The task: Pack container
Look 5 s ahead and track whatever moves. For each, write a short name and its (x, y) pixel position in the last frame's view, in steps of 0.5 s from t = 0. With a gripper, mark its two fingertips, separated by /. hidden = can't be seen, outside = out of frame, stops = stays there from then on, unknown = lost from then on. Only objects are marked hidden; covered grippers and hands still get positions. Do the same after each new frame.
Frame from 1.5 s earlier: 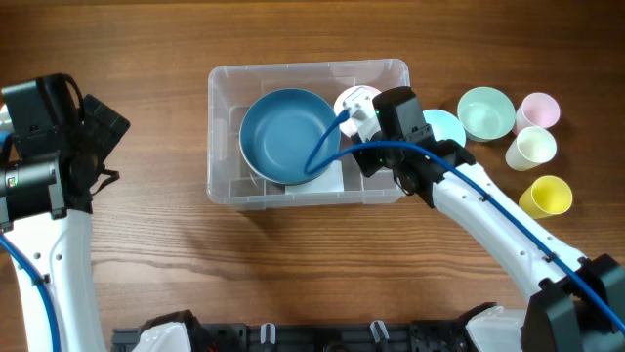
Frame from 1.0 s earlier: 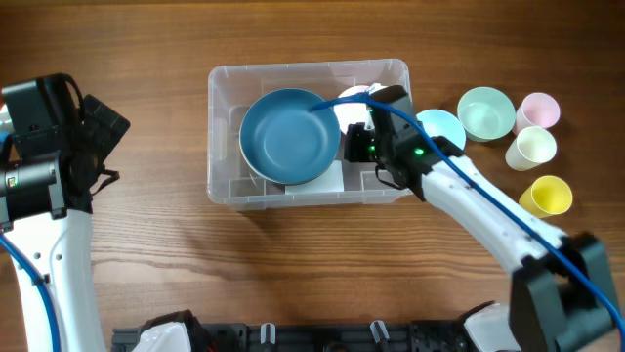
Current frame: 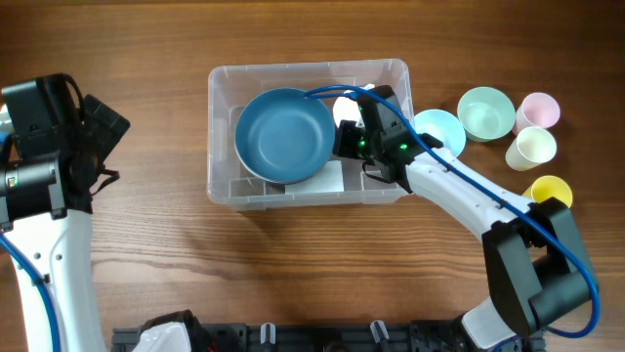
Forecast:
small light blue bowl: (437, 137) (437, 137) (437, 137) (437, 137) (437, 137) (436, 137) (435, 137) (435, 137) (435, 137) (431, 141) (435, 153)
robot's right gripper: (337, 135)/(338, 135) (333, 137)/(333, 137) (350, 96)/(350, 96) (448, 105)/(458, 109) (457, 115)/(497, 149) (458, 130)/(491, 165) (442, 140)/(469, 169) (443, 144)/(463, 165) (446, 147)/(460, 162) (450, 161)/(452, 162) (454, 175)/(454, 175)

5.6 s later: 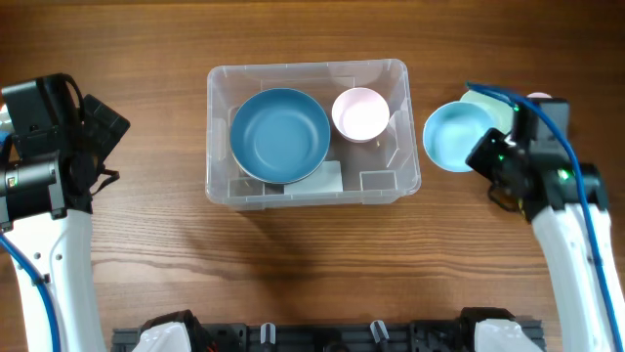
small light blue bowl: (459, 137) (417, 112) (394, 109) (377, 112) (359, 114) stops
robot's right gripper: (487, 153)/(487, 154) (451, 113)/(451, 113) (396, 96)/(396, 96) (377, 97)/(403, 97) (401, 105)/(425, 111) (466, 119)/(509, 148) (475, 136)/(497, 179) (490, 123)/(502, 170) (483, 128)/(493, 167) (485, 125)/(494, 160) (488, 126)/(495, 153)

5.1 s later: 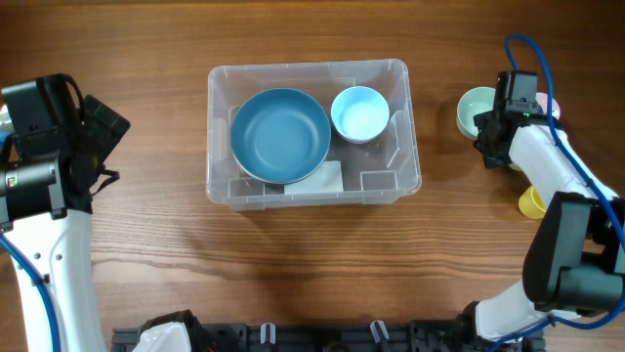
small mint green bowl: (486, 114) (486, 114) (484, 118) (463, 108) (437, 93) (411, 78) (382, 88) (359, 103) (359, 111) stops
robot's right gripper: (489, 127)/(496, 153) (487, 135)/(493, 157) (491, 144)/(492, 147) (492, 143)/(492, 144) (498, 98)/(498, 98) (446, 74)/(446, 74) (402, 88)/(402, 88) (387, 96)/(388, 96) (368, 95)/(410, 95) (430, 121)/(479, 134) (522, 165)/(565, 203)

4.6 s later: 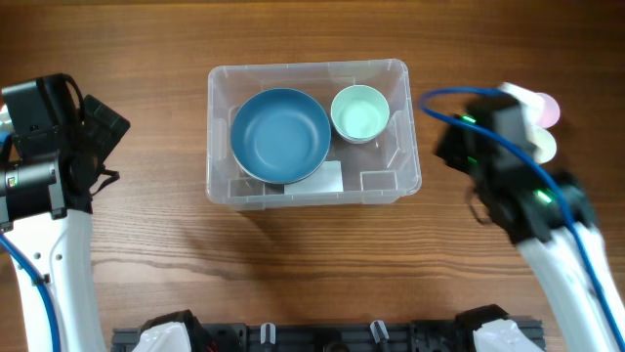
yellow cup: hidden (546, 197) (546, 197) (545, 197) (541, 197) (537, 197) (535, 198) (517, 166) (455, 133) (408, 131) (384, 142)
robot's right gripper: (459, 130)/(508, 150) (529, 167)/(571, 206) (562, 183)/(593, 226) (556, 193)/(575, 225) (545, 198)/(561, 226) (543, 207)/(550, 219) (542, 219)/(542, 219) (540, 178)/(540, 179) (481, 126)/(481, 126) (400, 138)/(400, 138) (394, 140)/(395, 140)

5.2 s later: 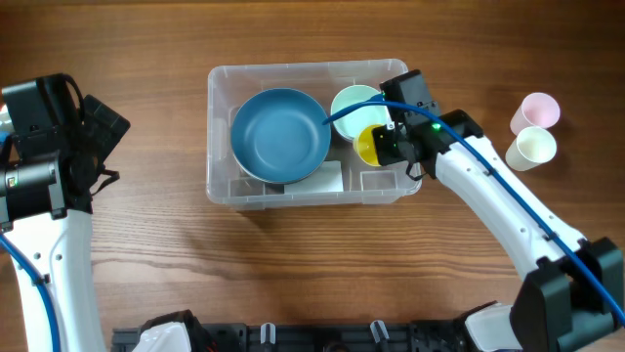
yellow cup: (374, 146) (372, 151) (373, 159) (363, 170) (363, 173) (364, 168) (361, 163) stops
robot's right gripper: (392, 140)/(392, 140) (384, 146)/(384, 145) (390, 161)/(390, 161) (374, 170)/(375, 170) (383, 177)/(383, 177) (378, 161)/(378, 161) (378, 157)/(378, 157) (381, 157)/(381, 157) (377, 161)/(378, 161) (366, 165)/(389, 159) (361, 158)/(387, 152)

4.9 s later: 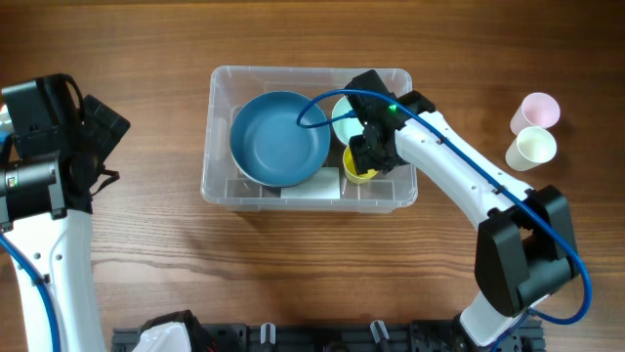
cream cup: (531, 149) (531, 149) (531, 149) (531, 149) (531, 149) (531, 149) (529, 148) (522, 149) (508, 137) (459, 121) (379, 138)
robot's right gripper: (363, 161)/(389, 155) (361, 142)/(391, 135) (408, 93)/(447, 93) (577, 121)/(610, 149) (547, 136)/(575, 160) (534, 148)/(555, 167) (530, 153)/(547, 169) (536, 161)/(538, 163) (531, 161)/(531, 161) (483, 107)/(483, 107) (391, 135)/(391, 134)

